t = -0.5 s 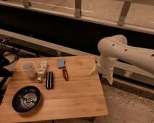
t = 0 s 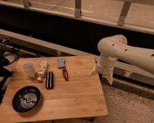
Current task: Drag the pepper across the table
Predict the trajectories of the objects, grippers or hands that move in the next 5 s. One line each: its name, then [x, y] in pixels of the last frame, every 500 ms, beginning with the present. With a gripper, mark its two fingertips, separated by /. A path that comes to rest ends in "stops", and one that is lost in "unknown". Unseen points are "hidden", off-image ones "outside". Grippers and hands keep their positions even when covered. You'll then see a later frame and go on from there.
robot's right gripper: [90, 77]/[109, 83] [90, 77]/[109, 83] [90, 77]/[109, 83] [90, 77]/[109, 83] [88, 77]/[108, 82] [84, 76]/[104, 80] [81, 76]/[100, 78] [76, 76]/[94, 76] [76, 75]/[93, 75] [75, 74]/[92, 73] [74, 74]/[91, 73]

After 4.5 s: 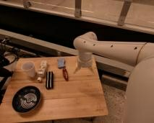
robot's right gripper: [75, 74]/[92, 73] [74, 74]/[91, 73] [73, 74]/[90, 73] [73, 74]/[89, 73] [72, 75]/[88, 74] [71, 76]/[87, 75] [71, 77]/[86, 76] [71, 77]/[86, 77] [71, 78]/[86, 78] [71, 78]/[86, 78] [71, 76]/[86, 77]

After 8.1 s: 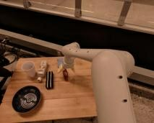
red pepper: [65, 75] [65, 75] [65, 75] [66, 75] [66, 75] [68, 75] [69, 76] [71, 77] [72, 78] [73, 78] [74, 78]
robot's right gripper: [58, 74]/[72, 72] [58, 75]/[71, 73] [58, 77]/[71, 74] [61, 76]/[68, 75] [63, 76]/[67, 75] [65, 76]/[68, 76] [66, 77]/[70, 76] [68, 78]/[72, 77] [69, 78]/[73, 78] [70, 78]/[73, 78] [71, 79]/[74, 78]

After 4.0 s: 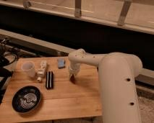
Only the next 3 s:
red pepper: [72, 78] [73, 78] [74, 78] [75, 78] [77, 78] [77, 79] [78, 79]
robot's right gripper: [69, 78]/[73, 78] [70, 78]/[73, 78] [71, 79]/[74, 78] [72, 79]/[75, 78] [73, 79]/[77, 79] [74, 79]/[78, 78] [75, 79]/[78, 78]

